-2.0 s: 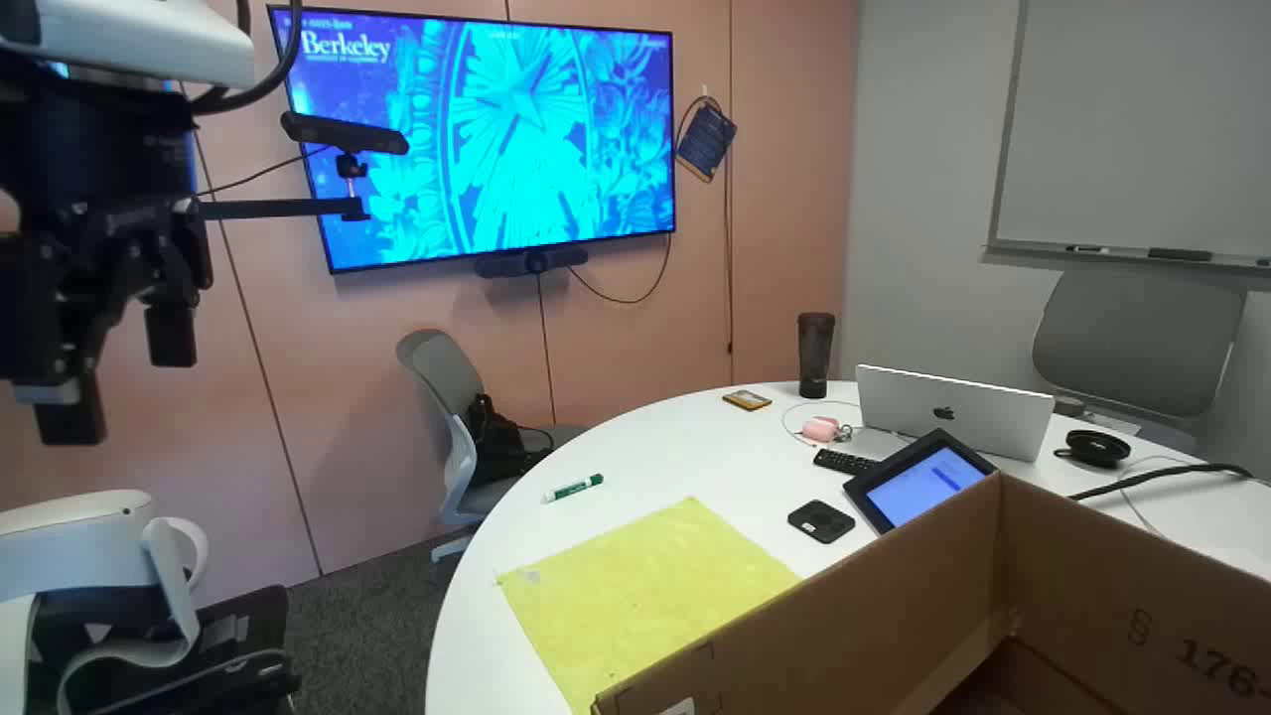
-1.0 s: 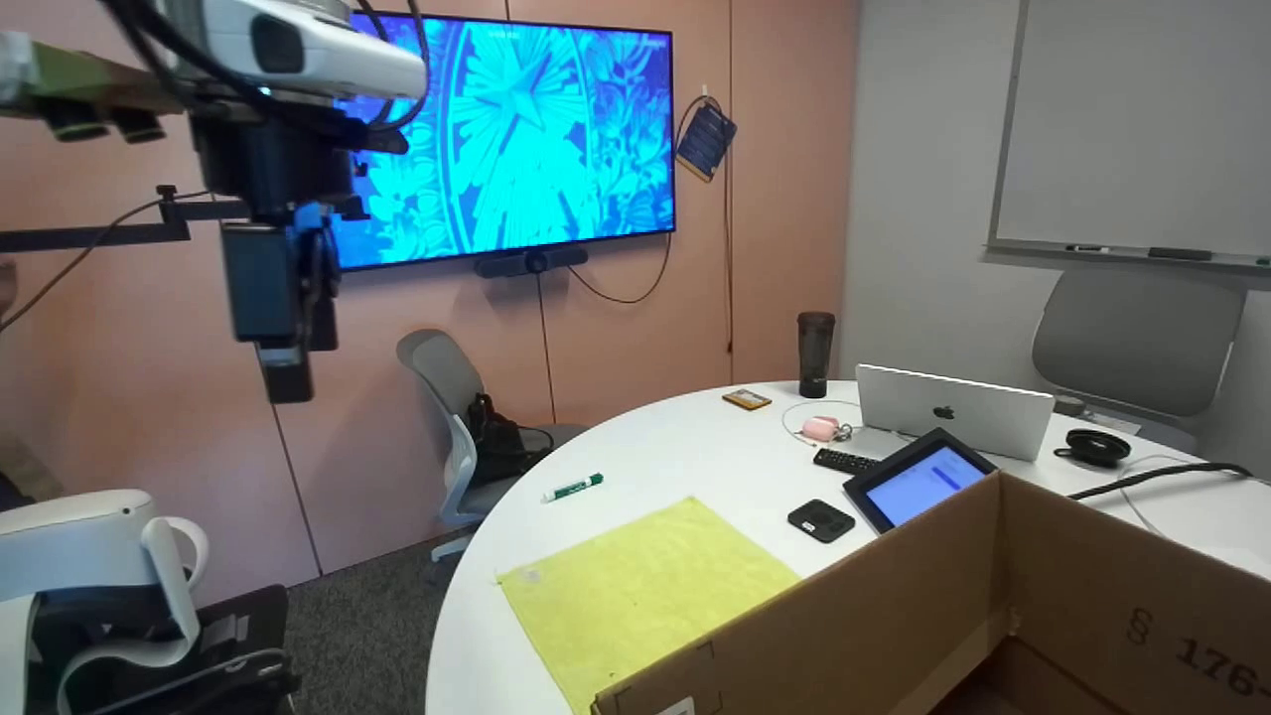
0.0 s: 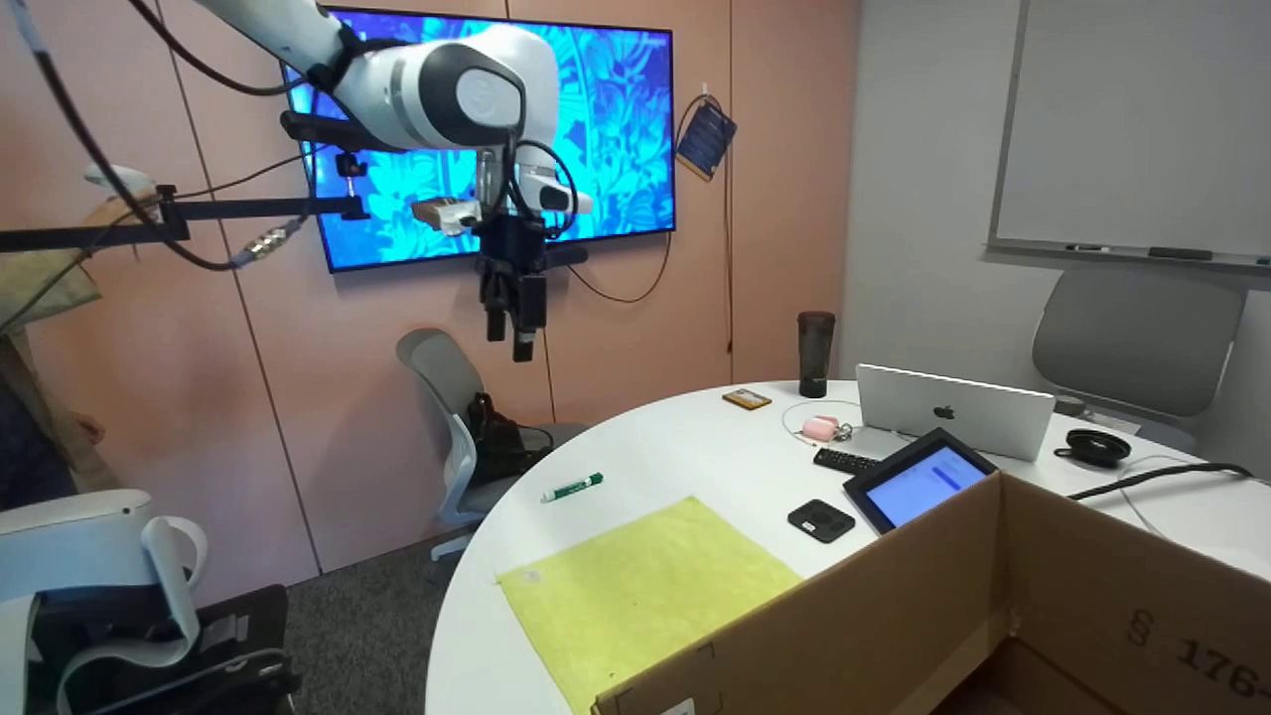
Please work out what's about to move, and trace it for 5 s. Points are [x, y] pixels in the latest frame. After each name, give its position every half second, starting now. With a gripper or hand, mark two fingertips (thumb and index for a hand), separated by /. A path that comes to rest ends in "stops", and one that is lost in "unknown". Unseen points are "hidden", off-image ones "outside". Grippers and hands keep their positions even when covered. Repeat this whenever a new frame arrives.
hand on the left: [135, 193]/[159, 201] [165, 243]/[192, 239] [190, 281]/[217, 272] [201, 302]/[226, 291] [206, 321]/[228, 313] [211, 345]/[231, 346] [209, 368]/[227, 374] [199, 381]/[218, 387] outside outside outside
hand on the right: [83, 431]/[95, 443] [69, 433]/[80, 443] [54, 433]/[67, 443] [45, 433]/[59, 443] [43, 433]/[57, 443] [41, 434]/[55, 443] [40, 435]/[54, 443] outside outside [65, 436]/[79, 445] [79, 435]/[93, 445]
gripper: [524, 360]/[499, 342] [563, 391]/[533, 371] [565, 424]/[535, 403] [572, 446]/[544, 424] [571, 454]/[546, 432] [563, 469]/[542, 447] [576, 485]/[557, 462] [581, 495]/[565, 471] [585, 499]/[573, 482] [580, 496]/[577, 492] [581, 476]/[577, 473]

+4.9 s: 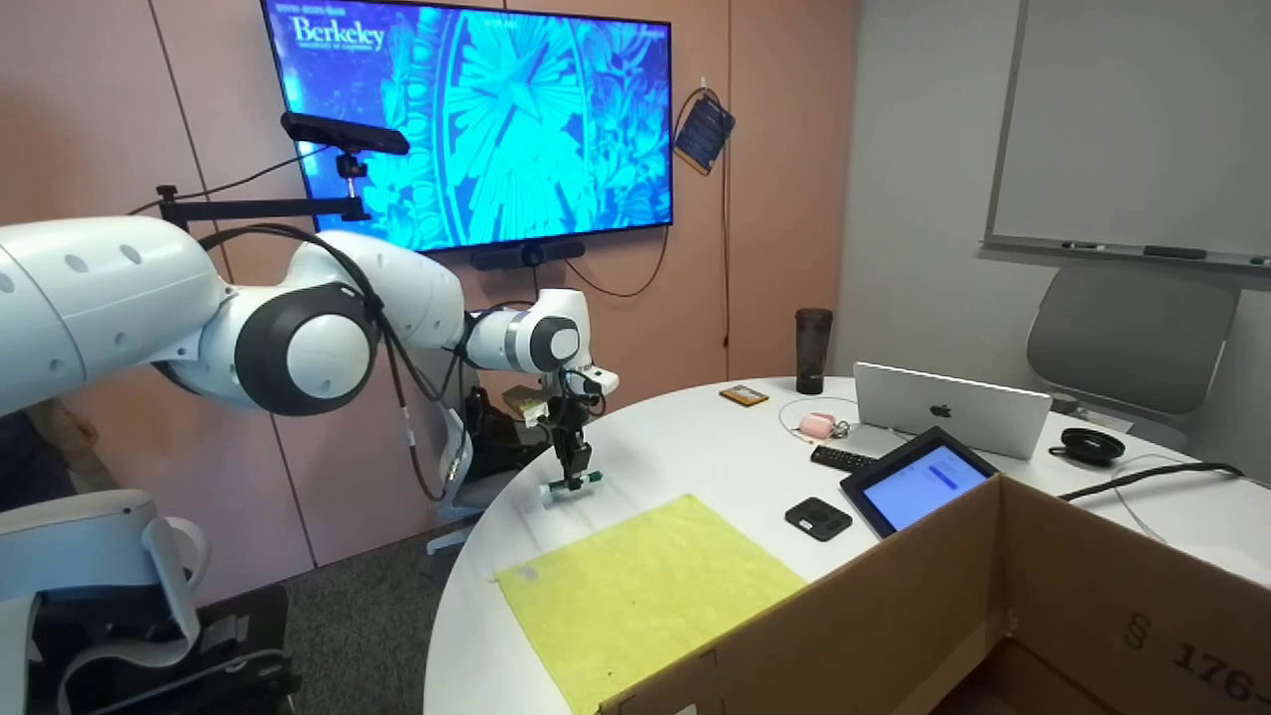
green marker: [572, 483] [597, 494] [623, 505] [644, 526] [645, 584] stops
hand on the left: outside outside outside [28, 345]/[55, 349] [10, 362]/[32, 365] outside outside outside outside outside outside
hand on the right: [77, 435]/[91, 445] [82, 436]/[96, 444] [87, 436]/[101, 443] [92, 437]/[106, 443] [97, 437]/[111, 445] [101, 442]/[115, 449] stops
gripper: [576, 488]/[573, 485] [611, 443]/[607, 440] [648, 464]/[645, 461] [649, 534]/[646, 530] [649, 590]/[646, 584] [650, 596]/[647, 588] [639, 596]/[630, 562] [618, 572]/[610, 522] [583, 629]/[585, 566] [576, 700]/[589, 629] outside/[581, 658]

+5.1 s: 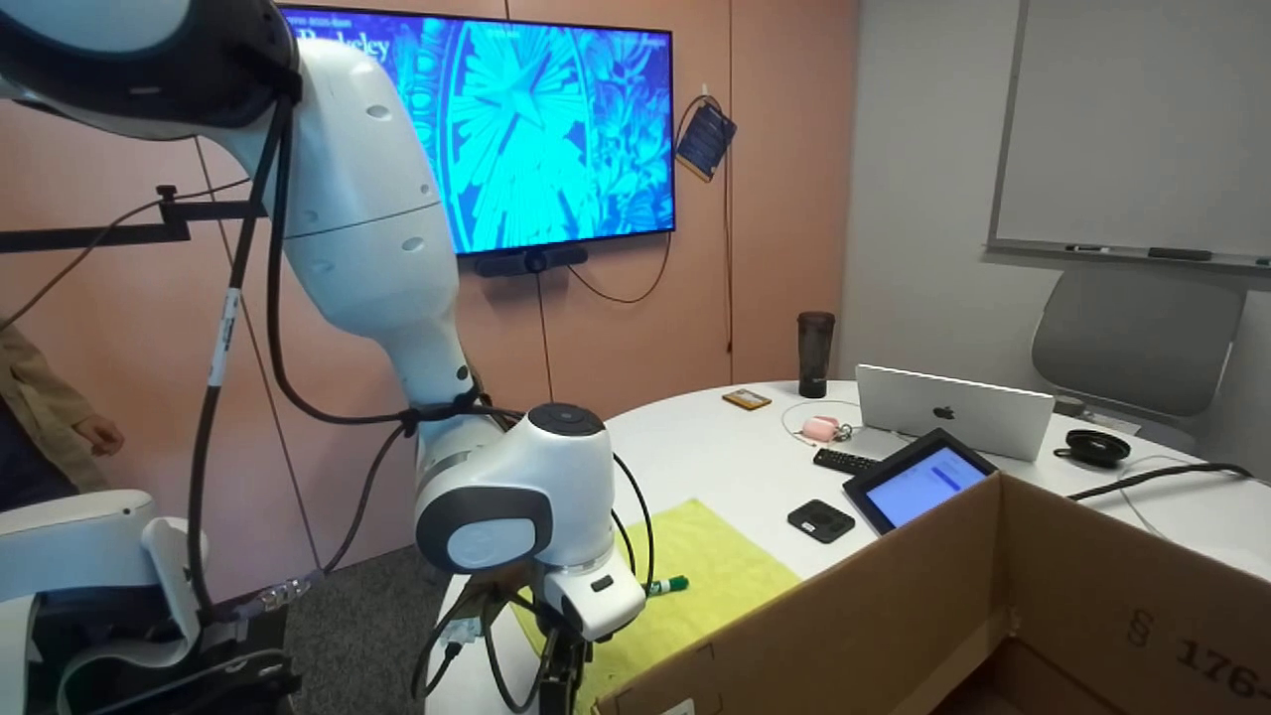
yellow cloth: [647, 602] [647, 602] [647, 602] [647, 604] [647, 602] [646, 594] [640, 578] [617, 567] stops
hand on the left: outside outside outside outside outside outside [40, 326]/[77, 320] [47, 340]/[87, 336] [40, 322]/[81, 312] [47, 292]/[81, 293] [78, 344]/[115, 337]
gripper: outside/[582, 660] outside/[604, 673] outside/[617, 684] outside/[617, 694] [616, 689]/[616, 687] [608, 650]/[608, 650] [599, 573]/[599, 573] [539, 548]/[539, 548] [529, 558]/[521, 545] [568, 523]/[546, 496] [641, 516]/[620, 483]

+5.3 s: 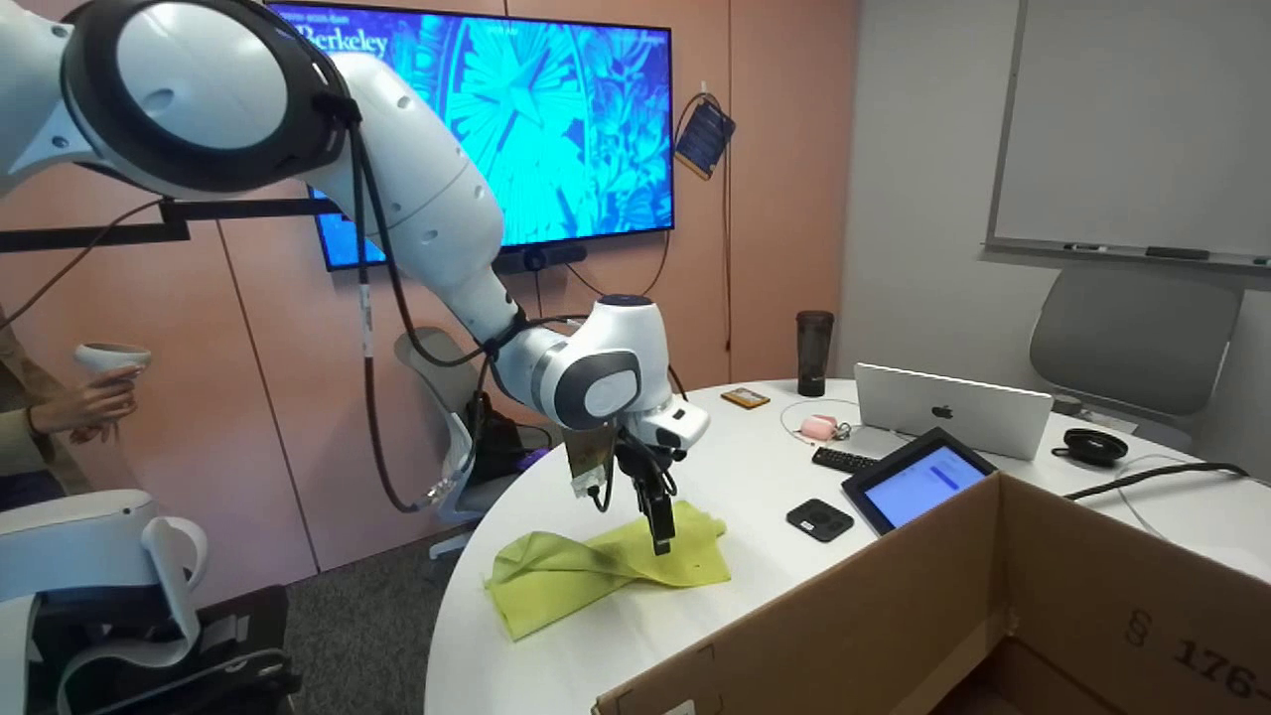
hand on the left: [99, 383]/[139, 369] [96, 393]/[136, 384] [94, 403]/[132, 398] [89, 410]/[127, 408] [79, 398]/[118, 396] [66, 366]/[102, 366] [93, 337]/[124, 338] [165, 337]/[195, 337] [191, 346]/[220, 349] [199, 348]/[226, 356] outside
gripper: [663, 549]/[646, 511] [673, 574]/[672, 532] [691, 585]/[700, 542] [689, 601]/[702, 560] [692, 591]/[700, 568] [698, 575]/[698, 575] [699, 539]/[699, 539] [646, 492]/[646, 492] [629, 504]/[629, 504] [661, 461]/[661, 461] [655, 464]/[660, 459]

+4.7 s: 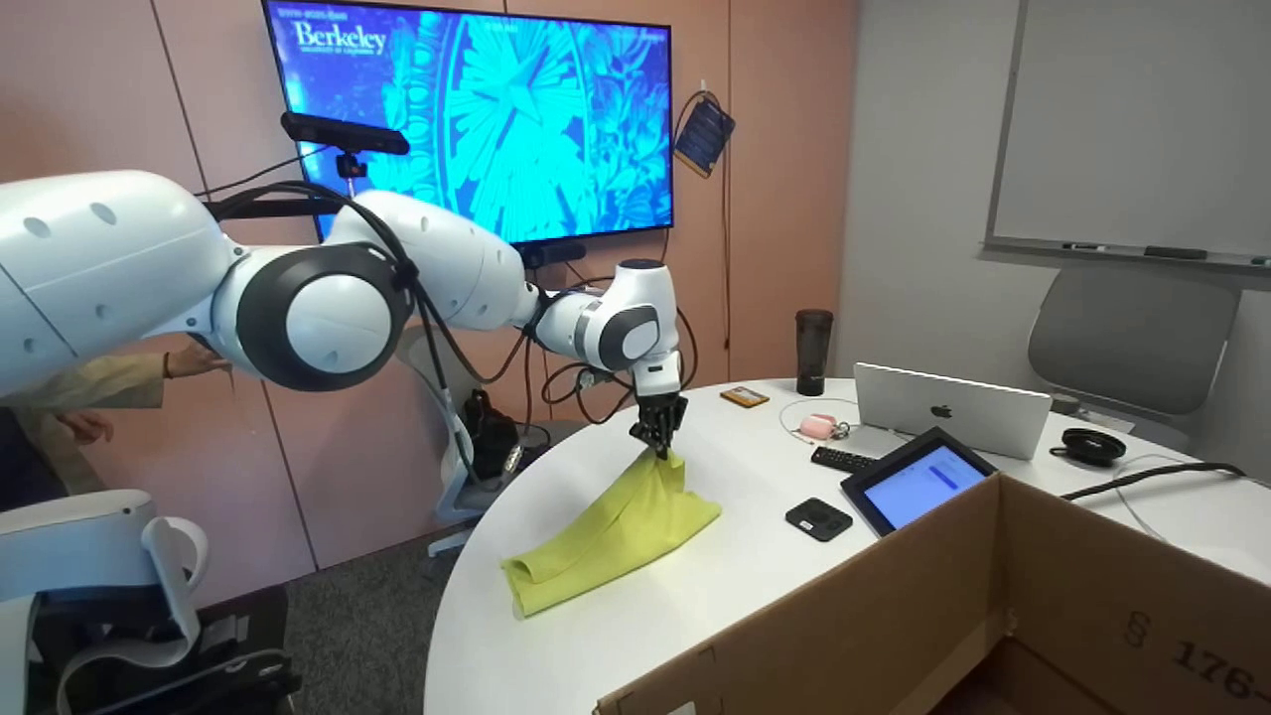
hand on the left: [203, 350]/[228, 360] outside outside outside outside outside outside outside [4, 335]/[19, 350] [2, 310]/[15, 323] [1, 285]/[12, 296]
hand on the right: [89, 439]/[105, 443] [95, 439]/[115, 443] [97, 447]/[115, 453] [95, 454]/[113, 460] [95, 465]/[113, 471] [91, 467]/[109, 473] [77, 466]/[97, 470] [71, 435]/[91, 438] [71, 373]/[97, 373] [49, 373]/[71, 380] [26, 373]/[45, 387]
gripper: [666, 456]/[666, 456] [636, 461]/[648, 447] [618, 452]/[626, 422] [618, 497]/[608, 464] [606, 535]/[576, 501] [568, 571]/[517, 540] [542, 600]/[473, 586] [534, 582]/[463, 590] [529, 567]/[465, 588] [537, 573]/[476, 593] [551, 567]/[494, 589]

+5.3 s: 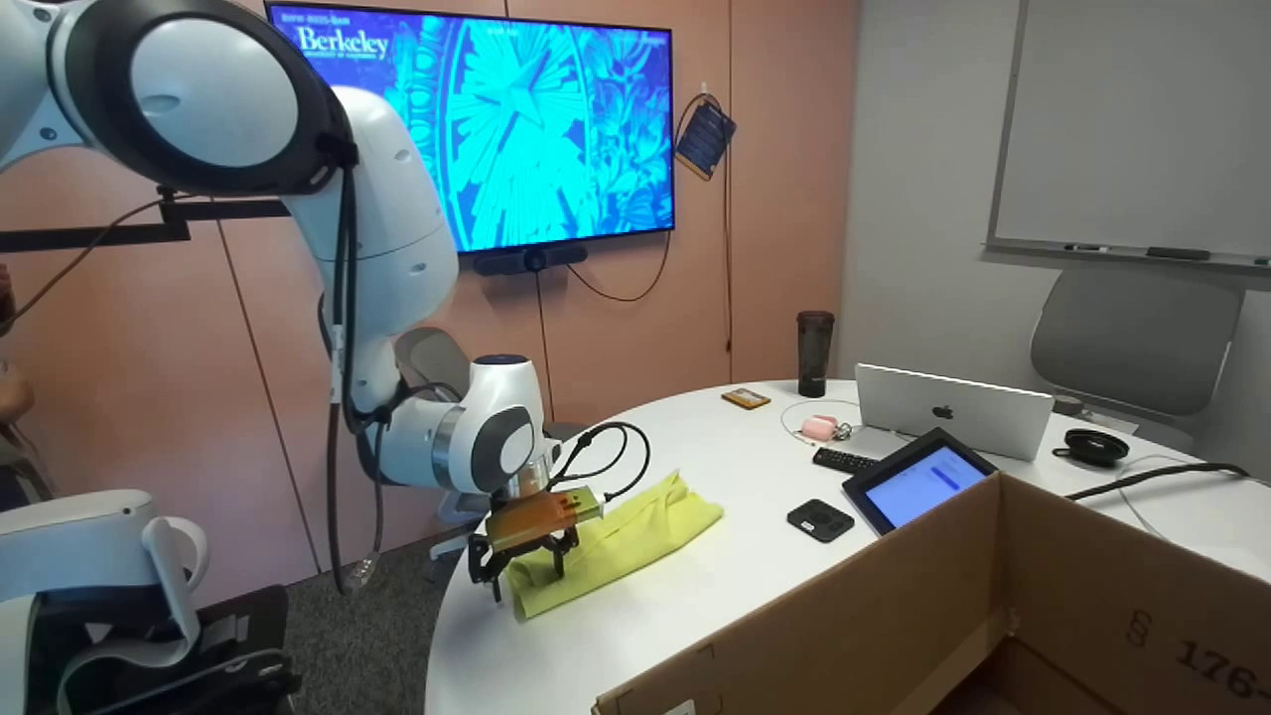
yellow cloth: [612, 546] [613, 547] [606, 555] [595, 575] [600, 572] [605, 568] [614, 558] [636, 549] [669, 540] [636, 554] [612, 564]
hand on the right: [14, 373]/[32, 391] [8, 377]/[24, 397] outside outside outside outside [89, 357]/[121, 353] [83, 334]/[115, 326] outside outside outside
gripper: [557, 571]/[500, 594] [556, 587]/[519, 603] [548, 600]/[544, 602] [516, 635]/[511, 635] [518, 626]/[513, 626] [550, 597]/[546, 597] [559, 561]/[555, 561] [588, 550]/[584, 550] [620, 536]/[616, 536] [587, 542]/[583, 542] [512, 582]/[507, 582]

